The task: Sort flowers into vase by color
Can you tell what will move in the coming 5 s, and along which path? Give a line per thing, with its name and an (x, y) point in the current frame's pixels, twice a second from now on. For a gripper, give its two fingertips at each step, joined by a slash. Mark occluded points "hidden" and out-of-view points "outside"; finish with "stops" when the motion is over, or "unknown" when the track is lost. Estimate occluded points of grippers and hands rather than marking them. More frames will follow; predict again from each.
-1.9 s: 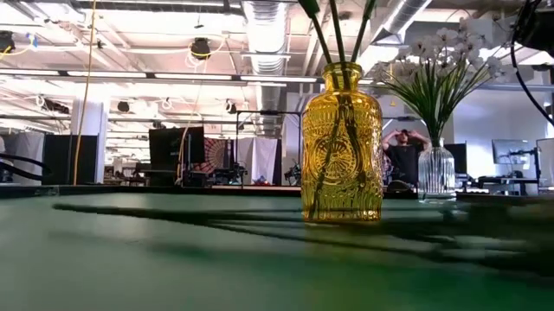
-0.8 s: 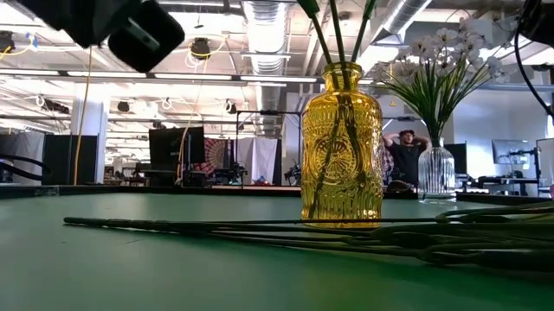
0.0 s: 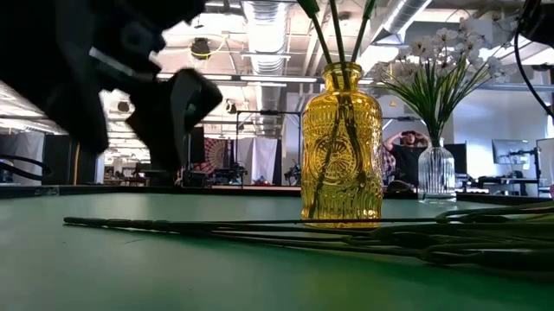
artificial flower bunch with green stems: (398, 237) (398, 237) (398, 237) (398, 237) (393, 239) (395, 131) hidden hidden hidden hidden hidden
robot's left gripper: (175, 164)/(111, 147) (195, 192)/(139, 187) (230, 214)/(184, 216) (241, 215)/(204, 221) (219, 239)/(179, 251) (197, 189)/(196, 189) outside outside outside outside outside

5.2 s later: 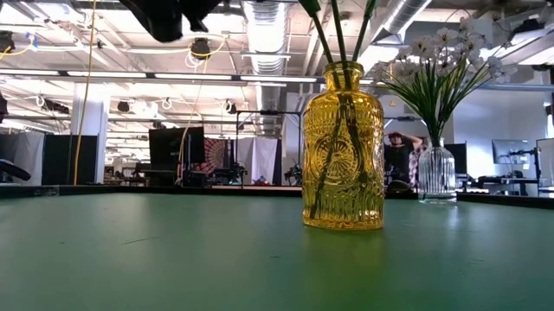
robot's right gripper: outside/(500, 7) outside outside outside outside outside outside outside outside outside outside

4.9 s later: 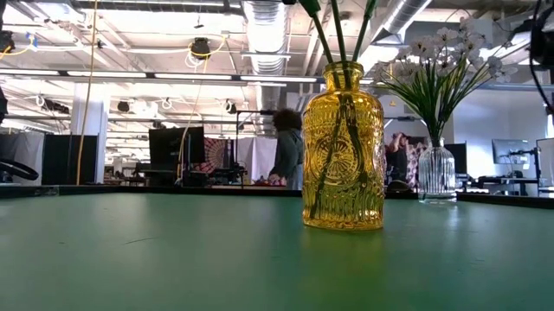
robot's right gripper: outside outside outside outside outside outside outside outside outside outside outside/(462, 0)

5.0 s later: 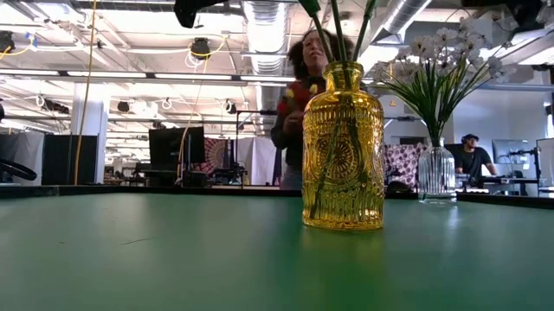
robot's left gripper: outside outside (228, 10)/outside (207, 48)/(202, 34) (192, 75)/(188, 64) (172, 95)/(171, 92) (159, 96)/(159, 96) (157, 101)/(157, 101) (156, 108)/(156, 108) stops
robot's right gripper: outside/(462, 0) (431, 6)/(431, 6) (411, 36)/(411, 36) (416, 68)/(416, 68) (428, 100)/(428, 100) (435, 98)/(435, 99) stops

